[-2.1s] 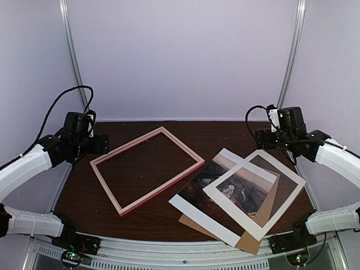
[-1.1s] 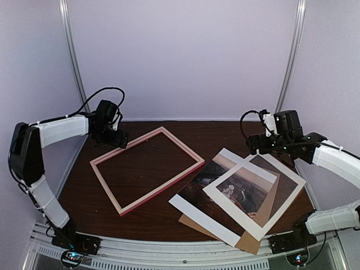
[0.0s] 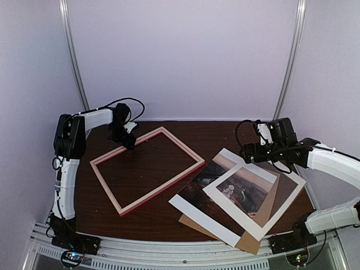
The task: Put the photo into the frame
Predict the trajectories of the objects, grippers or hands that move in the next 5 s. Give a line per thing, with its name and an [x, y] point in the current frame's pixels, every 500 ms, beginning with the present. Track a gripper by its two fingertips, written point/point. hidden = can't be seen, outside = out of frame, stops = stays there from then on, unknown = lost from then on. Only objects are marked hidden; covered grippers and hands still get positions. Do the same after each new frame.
pink wooden picture frame: [145, 168] [146, 175] [148, 182] [150, 184] stops
landscape photo print: [225, 194] [225, 194] [229, 195] [230, 196] [230, 196] [230, 196] [230, 196] [228, 196] [219, 200] stops
white mat border: [256, 191] [256, 191] [256, 191] [256, 191] [256, 191] [255, 190] [250, 187] [239, 185] [226, 186] stops
clear plastic sheet: [256, 191] [256, 191] [256, 191] [256, 191] [256, 191] [255, 190] [250, 187] [239, 185] [226, 186] stops
brown backing board: [235, 203] [235, 203] [235, 203] [235, 202] [235, 202] [235, 202] [235, 202] [233, 203] [223, 205] stops
robot's left gripper: [124, 145]/[134, 150] [118, 158]/[124, 159] [114, 172]/[119, 172] [105, 174]/[118, 172] [100, 161]/[117, 159] [109, 162]/[127, 162] [133, 161]/[150, 164] [150, 165]/[167, 170] [179, 180]/[194, 185] [187, 182]/[202, 186] [184, 181]/[201, 188]
robot's right gripper: [240, 153]/[259, 150] [238, 155]/[257, 152] [242, 162]/[263, 159] [261, 164]/[281, 167] [283, 174]/[302, 182] [283, 183]/[299, 195] [278, 175]/[293, 185] [262, 168]/[278, 174] [245, 170]/[261, 170] [253, 169]/[270, 169] [255, 176]/[272, 177]

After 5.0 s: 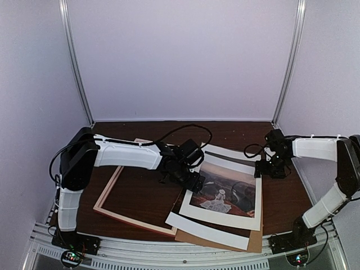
robot's left gripper: [184, 181]/[201, 188] [185, 180]/[202, 189] [187, 183]/[204, 191] [192, 184]/[209, 191] [196, 187]/[213, 194] [198, 187]/[215, 194] stops
robot's right gripper: [255, 176]/[272, 177] [254, 177]/[271, 179] [253, 177]/[270, 179] [252, 180]/[268, 182] [252, 180]/[265, 182] [254, 177]/[265, 180] [253, 176]/[265, 180] [253, 178]/[266, 181] [253, 179]/[267, 182] [252, 177]/[265, 180] [252, 174]/[265, 177]

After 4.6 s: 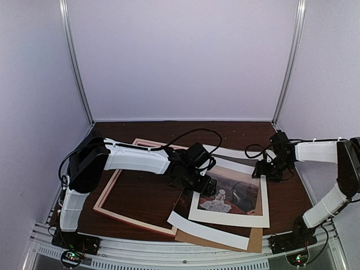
robot's right gripper: [252, 176]/[265, 179] [252, 174]/[265, 177] [252, 175]/[265, 178] [251, 176]/[265, 177] [250, 177]/[265, 177] [249, 178]/[266, 176] [249, 178]/[266, 176] [252, 176]/[265, 174] [253, 174]/[264, 172] [254, 173]/[261, 172] [257, 170]/[258, 171]

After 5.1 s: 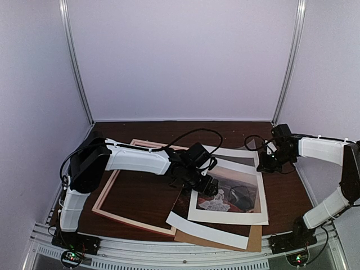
clear plastic sheet: [230, 181] [232, 174] [232, 161] [231, 140] [234, 128] [235, 126] [236, 124] [235, 126] [231, 130] [226, 132] [221, 134]
robot's left gripper: [201, 188]/[217, 193] [198, 187]/[215, 193] [180, 163]/[196, 166] [182, 156]/[195, 157] [185, 140]/[194, 140] [197, 137]/[203, 133] [209, 131]/[211, 126] [207, 133]/[207, 129] [200, 134]/[200, 134] [191, 126]/[191, 126] [191, 120]/[191, 120]
robot's right gripper: [257, 170]/[257, 170] [260, 163]/[260, 163] [258, 144]/[258, 144] [252, 115]/[252, 115] [253, 105]/[253, 105] [254, 99]/[254, 99] [252, 100]/[253, 100] [257, 103]/[257, 104] [259, 114]/[259, 114] [254, 126]/[256, 127] [251, 122]/[255, 123]

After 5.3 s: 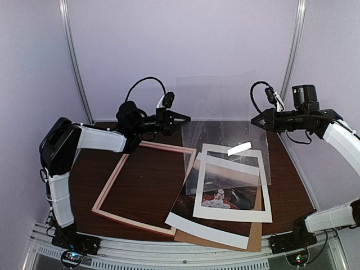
pink wooden picture frame: [148, 185] [148, 185] [148, 185] [148, 185] [148, 185] [149, 186] [150, 187] [148, 189] [144, 192] [141, 190] [141, 184]
clear plastic sheet: [222, 132] [225, 133] [234, 136] [247, 139] [247, 140] [243, 140] [238, 139] [223, 137] [191, 137] [168, 139] [185, 136]
robot's left gripper: [190, 120]/[190, 120] [189, 122]/[189, 122] [154, 129]/[165, 124] [109, 159]/[125, 163] [115, 164]/[123, 166] [120, 170]/[124, 170] [119, 171]/[123, 171] [116, 173]/[120, 173] [108, 178]/[112, 178] [104, 179]/[107, 178] [106, 170]/[110, 169]
robot's right gripper: [251, 122]/[254, 122] [251, 120]/[251, 120] [255, 122]/[256, 122] [257, 120]/[257, 120] [256, 121]/[256, 121] [254, 124]/[254, 124] [246, 122]/[246, 122] [231, 121]/[231, 121] [195, 114]/[195, 114] [169, 120]/[169, 120] [182, 119]/[182, 119]

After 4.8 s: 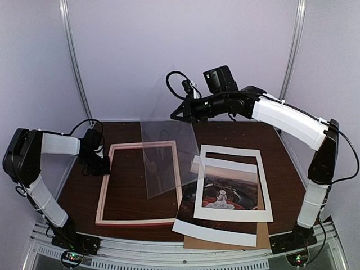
landscape photo print: [220, 200] [220, 200] [220, 200] [220, 200] [220, 200] [220, 200] [221, 199] [223, 197] [224, 195] [225, 193] [224, 196]
clear plastic sheet: [169, 137] [211, 134] [253, 132] [261, 139] stops
robot's left gripper: [105, 173]/[109, 172] [95, 161]/[111, 159] [148, 168]/[162, 181] [203, 211]/[205, 233] [213, 230]/[209, 254] [214, 225]/[210, 249] [216, 223]/[214, 246] [215, 222]/[215, 244] [217, 215]/[218, 237] [215, 204]/[218, 225] [238, 221]/[234, 246]
robot's right gripper: [172, 116]/[173, 116] [212, 112]/[212, 112] [261, 114]/[261, 114] [272, 119]/[273, 119] stops

